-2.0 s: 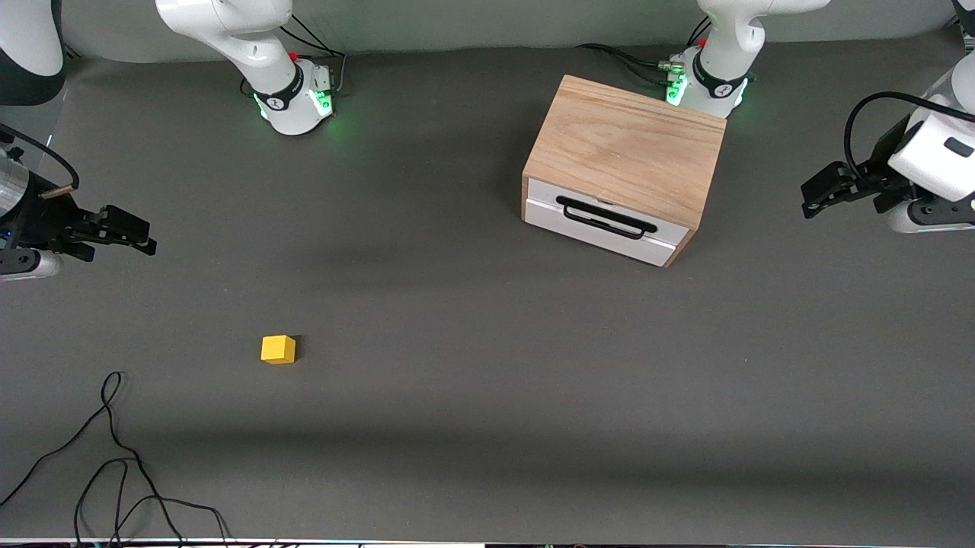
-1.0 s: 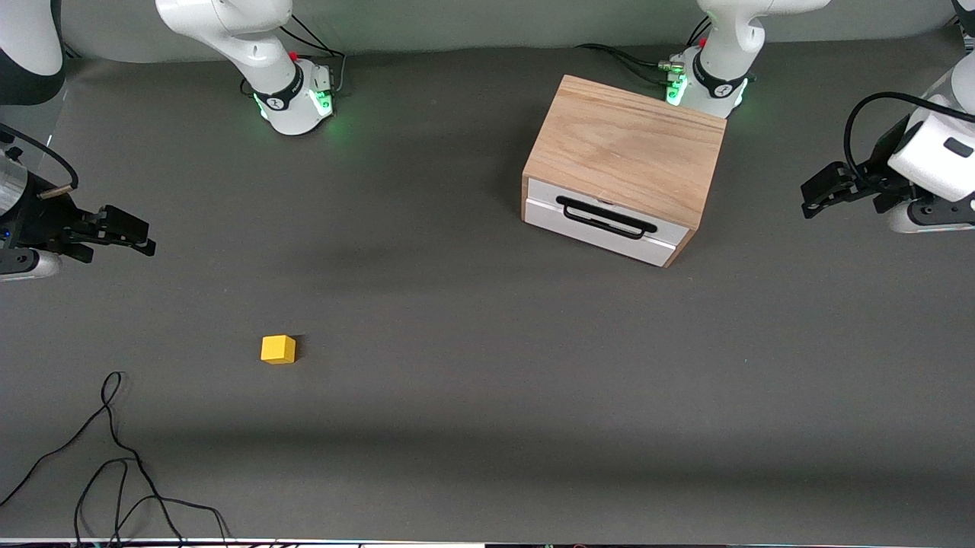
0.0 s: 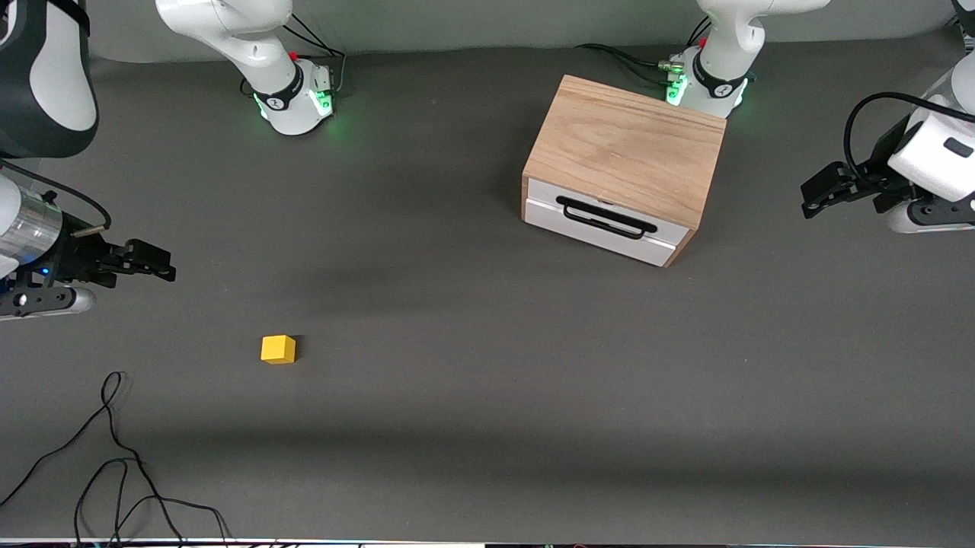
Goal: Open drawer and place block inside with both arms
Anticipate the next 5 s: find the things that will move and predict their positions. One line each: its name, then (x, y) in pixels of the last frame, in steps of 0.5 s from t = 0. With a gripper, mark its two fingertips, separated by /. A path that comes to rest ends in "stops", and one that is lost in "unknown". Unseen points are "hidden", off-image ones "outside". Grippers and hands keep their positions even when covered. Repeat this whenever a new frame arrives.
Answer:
white-fronted wooden drawer with black handle: (619, 187) (619, 187) (619, 187) (619, 187) (619, 187) (619, 188) (619, 188) (615, 196) (608, 212) stops
robot's left gripper: (808, 212)/(875, 207) (804, 212)/(870, 206) (746, 215)/(797, 185) (662, 251)/(691, 208) (615, 264)/(637, 223) (602, 262)/(622, 225) (603, 259)/(620, 226) (610, 249)/(616, 238) (604, 266)/(607, 261) (612, 278)/(613, 277) (601, 291)/(619, 261)
robot's right gripper: (117, 283)/(172, 277) (149, 319)/(202, 313) (168, 329)/(219, 322) (197, 349)/(244, 343) (200, 353)/(246, 349) (210, 355)/(254, 352) (226, 358)/(268, 355) (244, 355)/(285, 351) (249, 352)/(289, 348) stops

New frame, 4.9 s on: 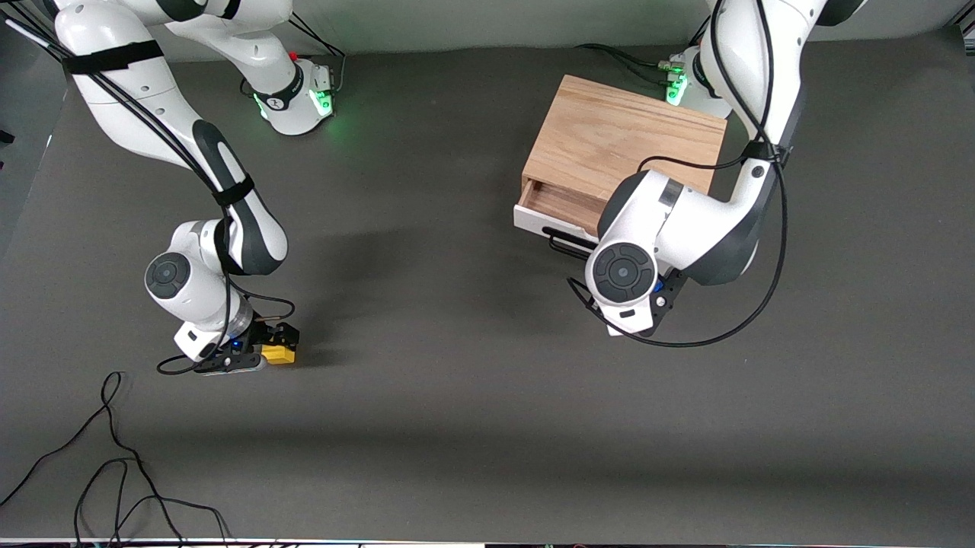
white-fronted wooden drawer with black handle: (608, 213) (608, 213) (608, 213) (608, 213) (608, 213) (608, 213) (607, 215) (604, 220) (601, 226) (600, 231) (599, 236)
robot's left gripper: (603, 290)/(619, 262) (595, 300)/(616, 266) (598, 294)/(613, 269) (601, 292)/(605, 285) (597, 300)/(619, 265) (595, 300)/(618, 264) (594, 297)/(615, 265) (606, 279)/(610, 274) (602, 290)/(605, 285) (598, 318)/(614, 292) (620, 310)/(649, 269)

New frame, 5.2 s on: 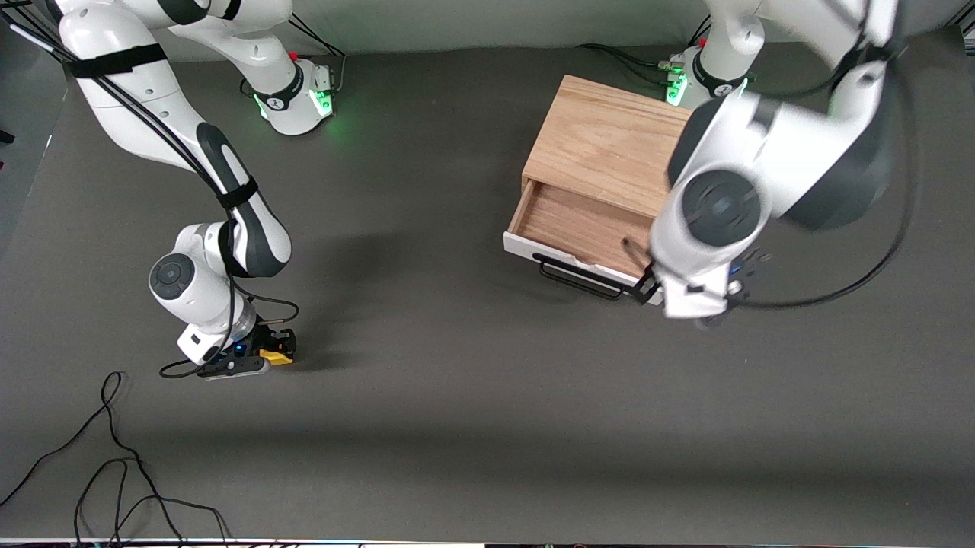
yellow block: (276, 350) (264, 350) (305, 321) (394, 273) (474, 234) hidden hidden hidden hidden hidden hidden
robot's left gripper: (644, 288)/(680, 246) (757, 226)/(820, 199) (837, 225)/(910, 218) (820, 224)/(891, 220) (819, 219)/(889, 215) (807, 195)/(876, 192) (805, 200)/(874, 197) (806, 204)/(875, 201) (806, 206)/(875, 203) stops
robot's right gripper: (266, 358)/(289, 355) (254, 357)/(279, 354) (291, 329)/(319, 328) (382, 279)/(412, 281) (472, 231)/(502, 234) (524, 218)/(553, 221) (540, 228)/(566, 232) (539, 233)/(565, 237) (539, 238)/(564, 242) (538, 240)/(565, 245) (536, 236)/(579, 244)

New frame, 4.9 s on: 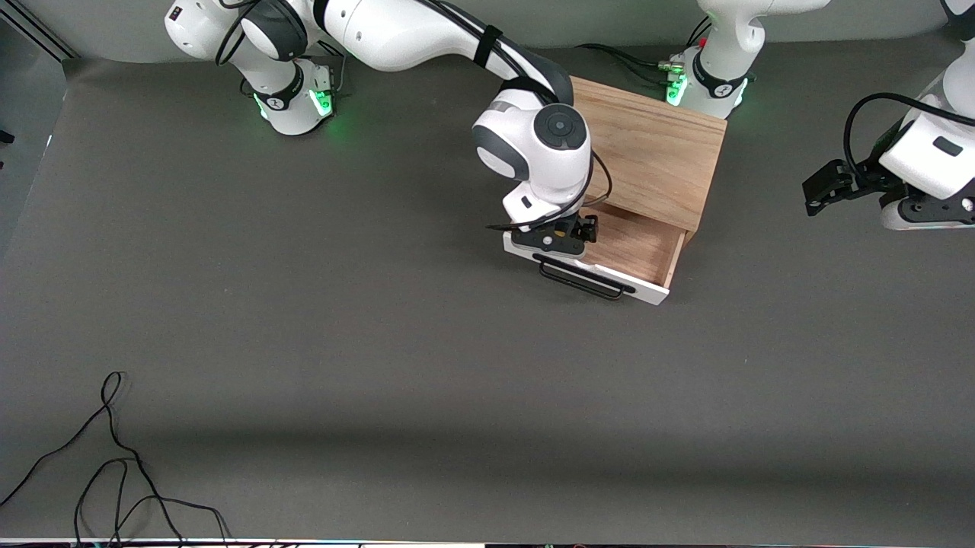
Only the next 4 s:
robot's right gripper: (534, 237)/(577, 245) (534, 226)/(581, 234) (473, 231)/(527, 240) (302, 261)/(357, 273) (116, 257)/(165, 262) (121, 217)/(172, 219) (119, 220)/(171, 216) (121, 239)/(174, 234) (117, 259)/(170, 256)

